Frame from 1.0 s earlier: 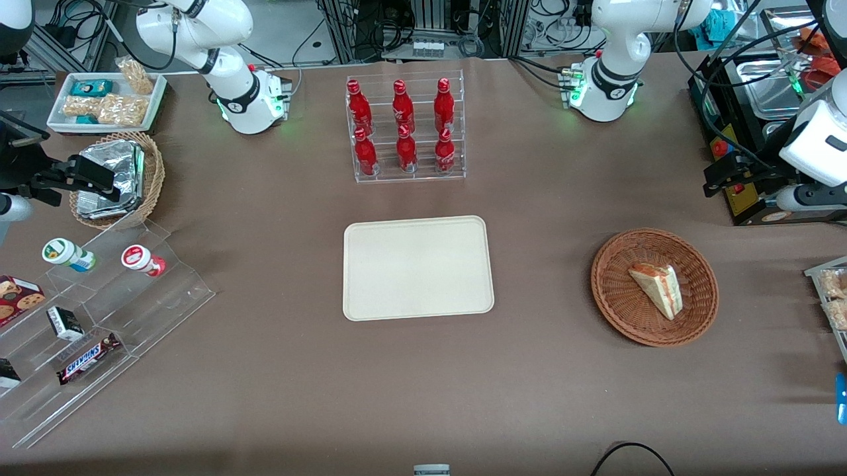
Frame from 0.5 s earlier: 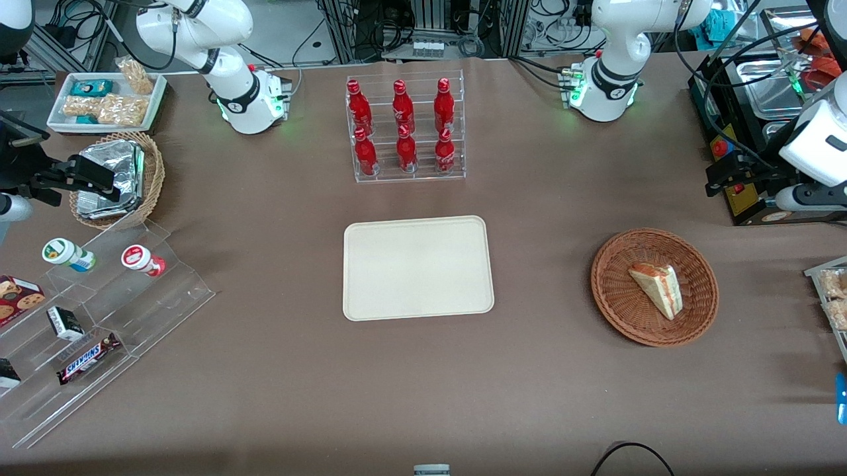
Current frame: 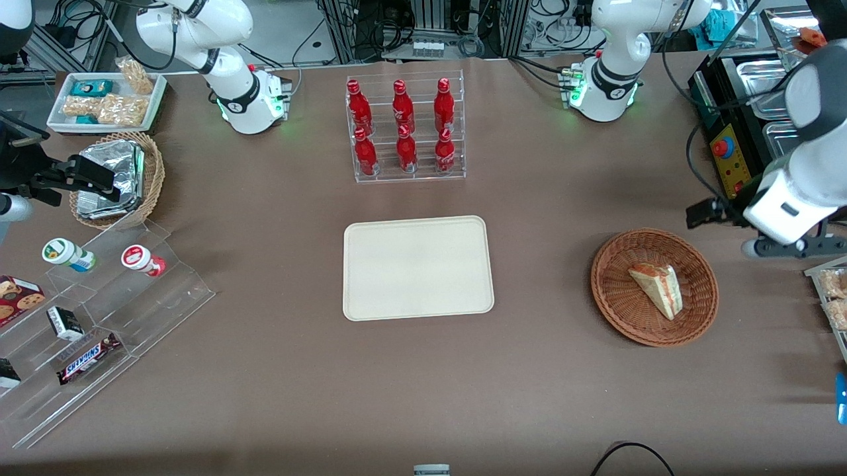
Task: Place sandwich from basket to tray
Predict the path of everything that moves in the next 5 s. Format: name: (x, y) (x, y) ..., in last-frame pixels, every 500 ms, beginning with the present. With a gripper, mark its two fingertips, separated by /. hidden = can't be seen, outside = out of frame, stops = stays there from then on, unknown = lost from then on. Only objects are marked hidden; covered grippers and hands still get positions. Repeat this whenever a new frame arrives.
wedge sandwich: (658, 288) (658, 288) (658, 288) (658, 288) (640, 294) (549, 289) (491, 282) (451, 275) (417, 268) stops
gripper: (691, 224)/(740, 221) (674, 263)/(717, 259) (658, 287)/(687, 269) (651, 285)/(669, 270) (644, 285)/(653, 280) (554, 271)/(560, 270) (452, 259)/(457, 258) (415, 251)/(420, 250) (404, 256)/(426, 251) (430, 265)/(467, 255) (509, 275)/(549, 266)

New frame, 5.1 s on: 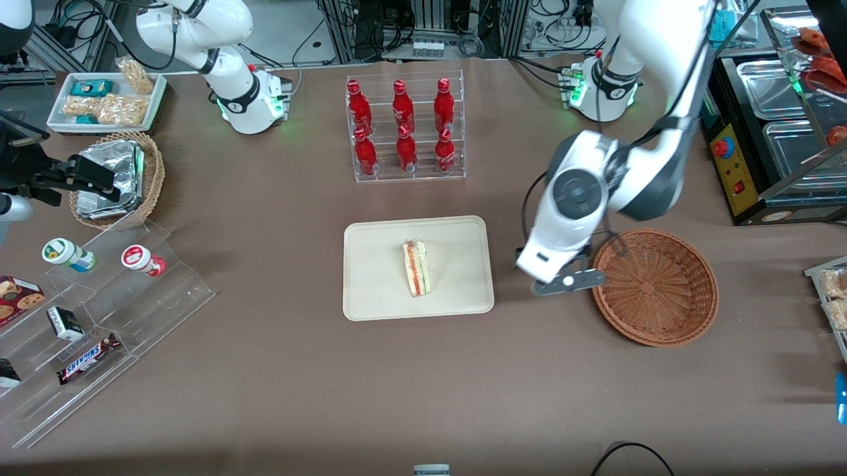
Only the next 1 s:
gripper: (528, 268)/(568, 260) (599, 224)/(646, 221) (674, 188)/(728, 186)

